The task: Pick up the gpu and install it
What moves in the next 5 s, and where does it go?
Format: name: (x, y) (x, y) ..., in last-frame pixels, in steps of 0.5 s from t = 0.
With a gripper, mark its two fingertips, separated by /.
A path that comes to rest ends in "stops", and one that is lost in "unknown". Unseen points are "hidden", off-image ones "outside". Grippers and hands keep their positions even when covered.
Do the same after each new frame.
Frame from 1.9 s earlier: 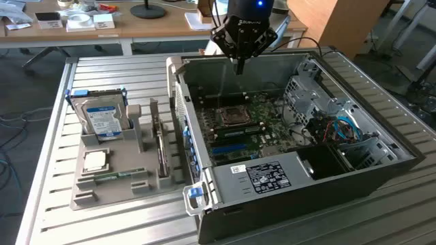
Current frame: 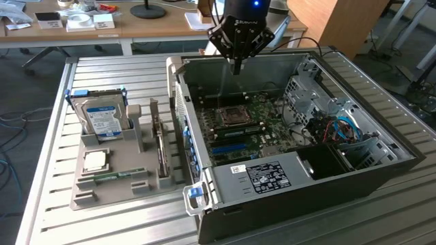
gripper: (234, 71)/(234, 71) (233, 72)/(233, 72) (232, 72)/(231, 72) (231, 72)/(230, 72) (230, 72)/(229, 72) (229, 72)/(228, 72) (227, 72)/(227, 72) (226, 72)/(226, 72) (225, 72)/(224, 72) stops

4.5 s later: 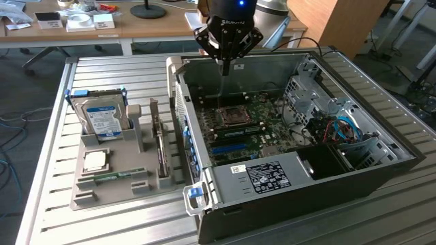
gripper: (223, 72)/(223, 73) (222, 73)/(222, 73) (220, 73)/(220, 73) (219, 73)/(219, 73) (217, 73)/(217, 73) (216, 73)/(216, 73) (215, 73)/(214, 73) (213, 73)/(213, 73) (211, 74)/(211, 74) stops

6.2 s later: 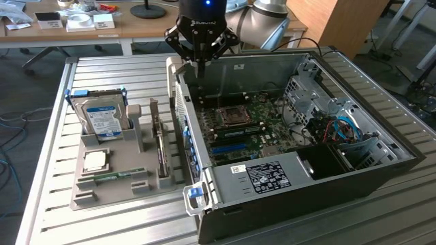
gripper: (199, 75)/(199, 75) (196, 75)/(196, 75) (193, 75)/(193, 75) (190, 76)/(189, 76) (187, 76)/(187, 76) (185, 76)/(185, 76) (182, 76)/(182, 76) (180, 77)/(180, 77) (178, 77)/(178, 77) (176, 77)/(175, 77) (173, 77)/(172, 77)

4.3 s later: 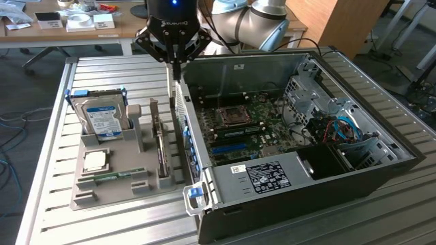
gripper: (177, 77)/(176, 77) (174, 77)/(174, 77) (171, 78)/(171, 78) (169, 78)/(168, 78) (166, 78)/(166, 78) (163, 78)/(163, 78) (161, 79)/(160, 79) (157, 79)/(157, 79) (152, 79)/(152, 79) stops

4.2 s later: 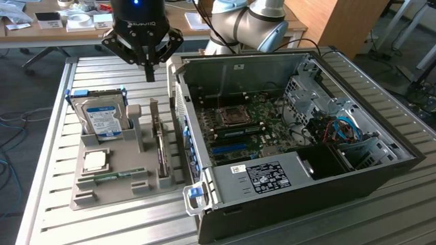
gripper: (151, 80)/(150, 80) (150, 80)/(150, 80) (150, 80)/(150, 80) (150, 81)/(150, 81) (150, 84)/(150, 84) (151, 90)/(150, 90) (151, 96)/(151, 96) (151, 98)/(151, 98) (151, 100)/(150, 100) (151, 104)/(150, 104) (151, 104)/(150, 104)

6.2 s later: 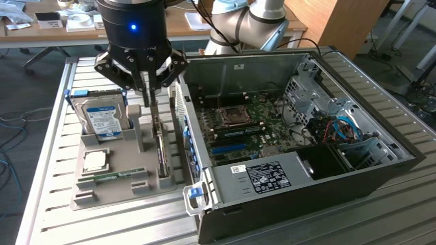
gripper: (151, 104)/(150, 104) (156, 104)/(145, 105) (161, 103)/(139, 104) (163, 102)/(137, 104) (163, 104)/(138, 106) (163, 105)/(138, 107) (163, 105)/(138, 107) (164, 108)/(139, 110) (164, 112)/(139, 114) (164, 115)/(140, 117) (165, 118)/(141, 121)

